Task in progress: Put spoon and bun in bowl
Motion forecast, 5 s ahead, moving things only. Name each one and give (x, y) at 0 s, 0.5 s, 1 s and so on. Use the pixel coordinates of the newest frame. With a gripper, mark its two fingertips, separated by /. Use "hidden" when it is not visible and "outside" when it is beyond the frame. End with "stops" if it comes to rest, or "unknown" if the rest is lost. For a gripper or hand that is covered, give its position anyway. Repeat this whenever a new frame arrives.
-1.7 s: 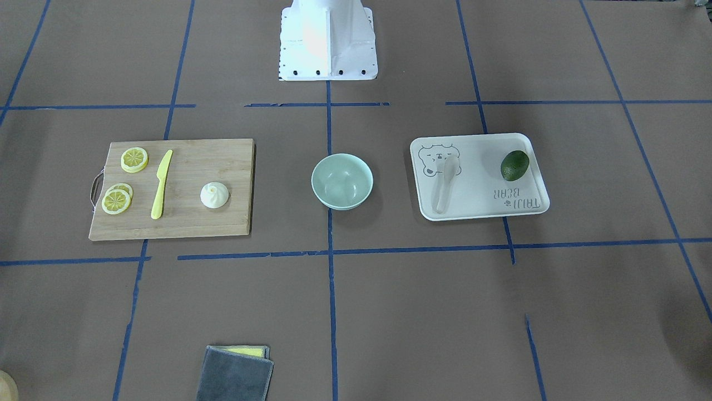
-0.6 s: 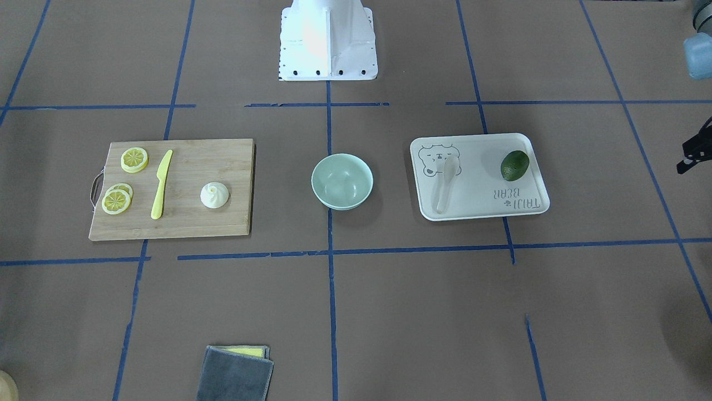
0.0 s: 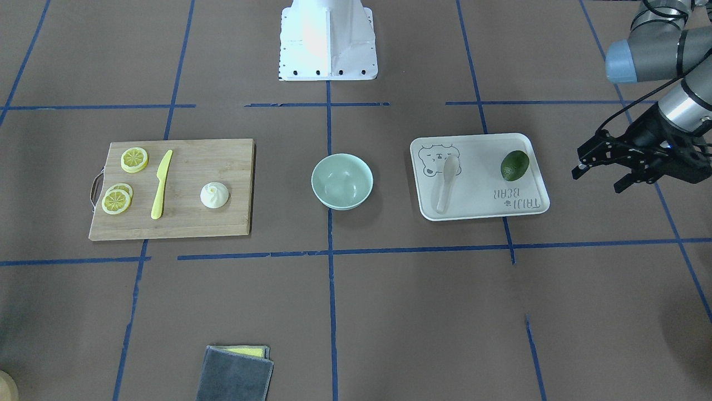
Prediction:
robot's left gripper: (618, 191)/(578, 178) (542, 186)/(505, 177) (498, 187)/(462, 179) (477, 189)/(443, 183) (470, 192)/(437, 187) (463, 190)/(432, 185) (460, 189)/(432, 185) (456, 189)/(433, 186) (453, 189)/(436, 187) (449, 188)/(442, 187) (450, 177)/(442, 176)
robot's right gripper: outside outside (55, 178)/(8, 182) (94, 181)/(49, 184) (125, 182)/(80, 184) (148, 180)/(104, 183) (163, 182)/(120, 186) (173, 181)/(129, 186) (178, 180)/(135, 185) (184, 179)/(140, 185) (193, 181)/(150, 186)

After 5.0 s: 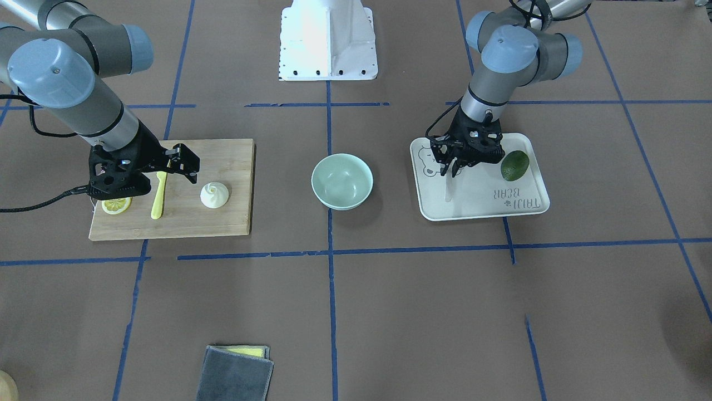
white spoon: (451, 175) (421, 174) (392, 173) (377, 174) (368, 178) (358, 183) (348, 188) (346, 196) (346, 201) (343, 195) (343, 195)
white bun: (215, 195) (215, 195) (215, 195) (215, 195) (214, 195) (213, 196) (212, 196) (212, 197) (221, 196) (250, 190) (289, 177)
robot's left gripper: (450, 177)/(442, 176) (428, 173)/(420, 172) (392, 171)/(384, 170) (377, 172)/(369, 172) (365, 176)/(357, 176) (351, 182)/(344, 183) (343, 185)/(336, 186) (346, 192)/(339, 193) (366, 190)/(338, 193) (406, 182)/(367, 183) (489, 193)/(444, 193)
robot's right gripper: (193, 181)/(150, 186) (216, 190)/(174, 194) (231, 199)/(191, 203) (237, 197)/(198, 201) (230, 198)/(205, 201) (224, 198)/(213, 199) (219, 196)/(211, 197) (217, 198)/(211, 198) (226, 197)/(220, 198) (254, 191)/(248, 192) (304, 175)/(298, 177)

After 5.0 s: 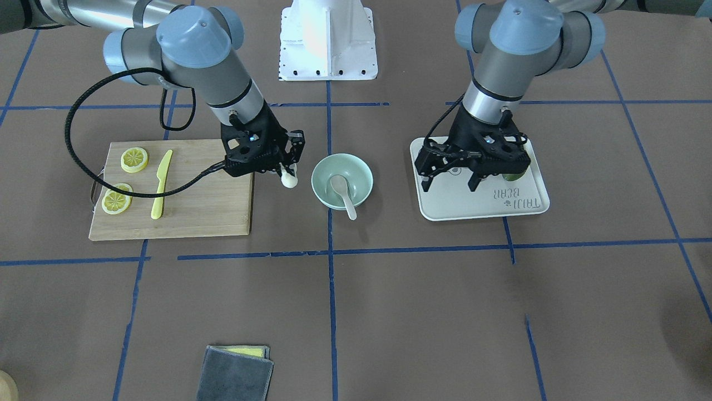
white bun: (289, 177) (317, 174) (345, 171) (353, 175) (354, 182) stops
robot's left gripper: (489, 193)/(444, 193) (603, 198)/(550, 199) (704, 195)/(641, 194) outside/(710, 173) outside outside outside outside outside stops
robot's right gripper: (304, 175)/(298, 177) (344, 174)/(339, 176) (355, 174)/(340, 178) (366, 166)/(326, 177) (364, 167)/(324, 178) (360, 169)/(319, 180) (315, 164)/(271, 173) (209, 165)/(161, 175) (65, 161)/(11, 172) outside outside

